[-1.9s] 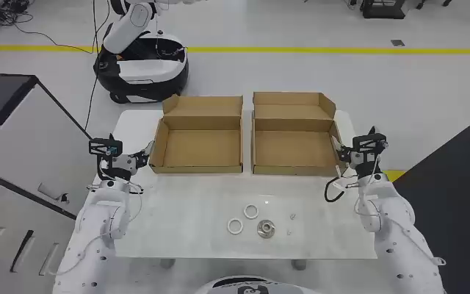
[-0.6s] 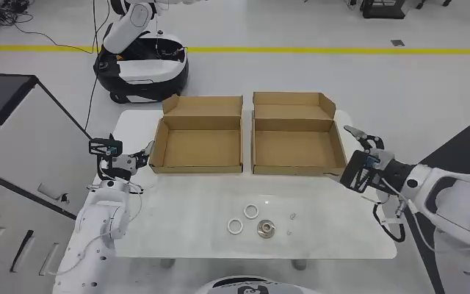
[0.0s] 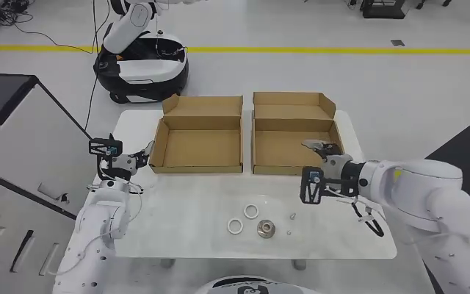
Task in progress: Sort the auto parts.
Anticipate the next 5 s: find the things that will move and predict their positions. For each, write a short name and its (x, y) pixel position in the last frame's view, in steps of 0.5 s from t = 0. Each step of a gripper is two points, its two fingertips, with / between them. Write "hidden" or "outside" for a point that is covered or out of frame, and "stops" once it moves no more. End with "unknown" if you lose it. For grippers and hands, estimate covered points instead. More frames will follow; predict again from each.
robot's right gripper: (302, 190)/(308, 136) (303, 199)/(292, 147) (313, 208)/(291, 160) (304, 221)/(294, 168) (294, 224)/(294, 175) (296, 230)/(298, 183) (298, 235)/(299, 190) (297, 229)/(297, 198) (298, 230)/(297, 198) (294, 225)/(294, 201) (294, 225)/(294, 203)

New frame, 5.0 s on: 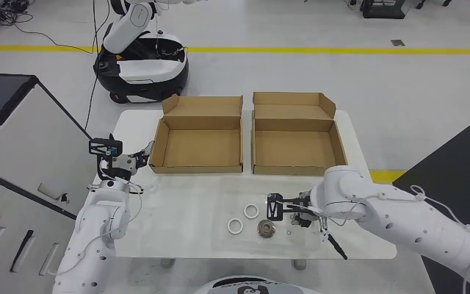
long silver bolt: (292, 216) (292, 216) (292, 215) (291, 214) (288, 200) (293, 183) (308, 168) (303, 161) (299, 146) (326, 145) (354, 155)
robot's right gripper: (294, 225)/(294, 203) (294, 222)/(294, 201) (294, 220)/(295, 207) (293, 210)/(293, 209) (292, 200)/(292, 200) (294, 181)/(294, 181) (312, 165)/(312, 165) (306, 158)/(306, 158) (300, 144)/(300, 143) (320, 143)/(320, 142) (357, 151)/(356, 150)

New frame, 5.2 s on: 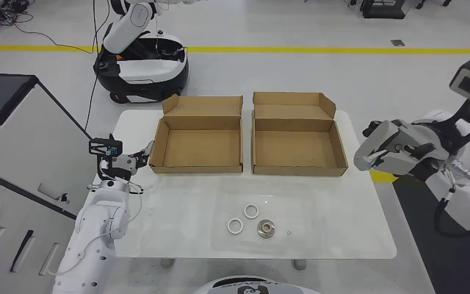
long silver bolt: (366, 162) (372, 177) (405, 198) (412, 193) (345, 187) (337, 176) (358, 163) (340, 163) (326, 141) (299, 98) (296, 90)
robot's right gripper: (363, 156)/(362, 155) (360, 160)/(359, 159) (384, 195)/(382, 194) (360, 179)/(358, 178) (306, 177)/(305, 176) (341, 172)/(340, 171) (344, 160)/(343, 159) (332, 161)/(330, 160) (332, 161)/(330, 160) (290, 90)/(290, 90) (309, 89)/(309, 89)

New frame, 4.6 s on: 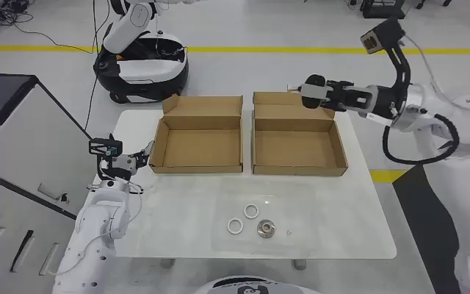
long silver bolt: (293, 90) (297, 90) (301, 90) (303, 113) (305, 125) (307, 132) (309, 139) stops
robot's right gripper: (297, 92)/(297, 92) (309, 81)/(309, 80) (305, 81)/(305, 81) (306, 116)/(306, 115) (306, 126)/(307, 126) (312, 135)/(313, 135) (312, 140)/(312, 140) (312, 141)/(312, 141) (302, 144)/(322, 136) (298, 127)/(328, 109) (291, 138)/(315, 106)

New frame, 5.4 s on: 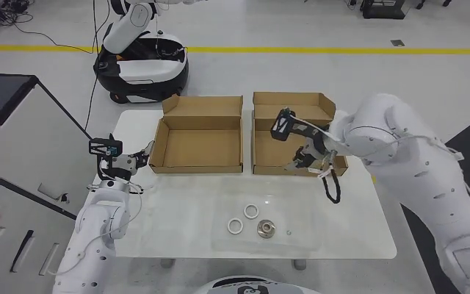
robot's right gripper: (286, 173)/(305, 132) (294, 200)/(304, 150) (306, 216)/(308, 164) (305, 228)/(304, 177) (296, 238)/(295, 188) (295, 240)/(294, 193) (292, 237)/(292, 201) (292, 237)/(292, 212) (291, 240)/(291, 218) (289, 240)/(288, 222) (288, 236)/(288, 224)

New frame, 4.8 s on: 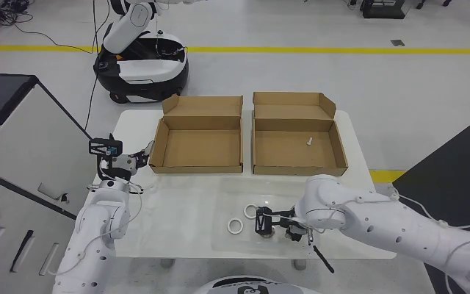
small silver nut: (287, 234) (287, 227) (291, 214) (296, 198) (287, 192) (297, 181) (340, 178) (383, 176) (381, 176) (380, 176) (372, 173)
robot's right gripper: (288, 237)/(288, 223) (289, 228)/(289, 228) (291, 214)/(291, 213) (299, 192)/(299, 192) (285, 187)/(285, 187) (291, 172)/(290, 172) (336, 165)/(335, 165) (373, 168)/(371, 168) (370, 168)/(368, 168) (370, 168)/(368, 168) (362, 166)/(360, 165)

